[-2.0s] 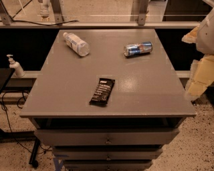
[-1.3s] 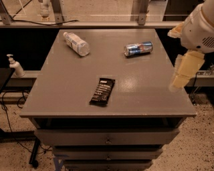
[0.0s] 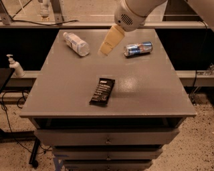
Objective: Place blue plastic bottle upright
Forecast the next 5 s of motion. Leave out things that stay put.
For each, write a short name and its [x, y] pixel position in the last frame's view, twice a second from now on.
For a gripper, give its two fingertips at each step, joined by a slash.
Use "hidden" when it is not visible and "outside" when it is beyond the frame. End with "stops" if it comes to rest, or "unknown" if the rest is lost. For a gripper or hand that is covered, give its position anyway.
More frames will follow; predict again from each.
clear plastic bottle with white cap: [77, 44] [77, 44] [77, 44] [77, 44] [77, 44] [77, 44] [77, 44] [77, 44] [77, 43] [77, 40] [77, 37]
robot gripper with yellow fingers: [101, 55]/[114, 31] [97, 54]/[111, 30] [85, 49]/[102, 27] [74, 43]/[92, 24] [65, 40]/[85, 23] [59, 41]/[81, 24] [56, 46]/[81, 29] [59, 50]/[82, 33] [62, 49]/[81, 35] [66, 45]/[80, 35] [69, 42]/[78, 35]

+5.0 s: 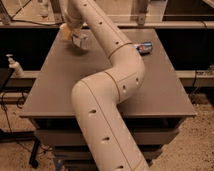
clear plastic bottle with white cap: [77, 37] [80, 23] [86, 12] [97, 0] hidden [120, 0] [136, 0] [138, 1] [135, 4] [131, 15] [132, 28]
robot gripper with yellow fingers: [69, 42]/[78, 35] [70, 24]/[80, 18] [76, 10]/[87, 4] outside outside outside outside outside [124, 0]/[133, 0] [120, 11]/[130, 7] [123, 25]/[133, 18]

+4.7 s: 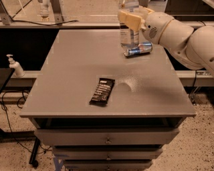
clear plastic bottle with white cap: [129, 19] [134, 33] [140, 42] [147, 50] [152, 53] [154, 54] [155, 56] [156, 57] [157, 59] stops
robot gripper with yellow fingers: [119, 14]/[129, 9] [124, 30]/[135, 23] [131, 40]/[142, 32] [138, 48]/[149, 40] [144, 52]/[154, 44] [147, 53]/[157, 45] [148, 55]/[158, 47] [149, 57]/[159, 49] [150, 59]/[160, 50] [151, 65]/[163, 48] [153, 70]/[166, 45]

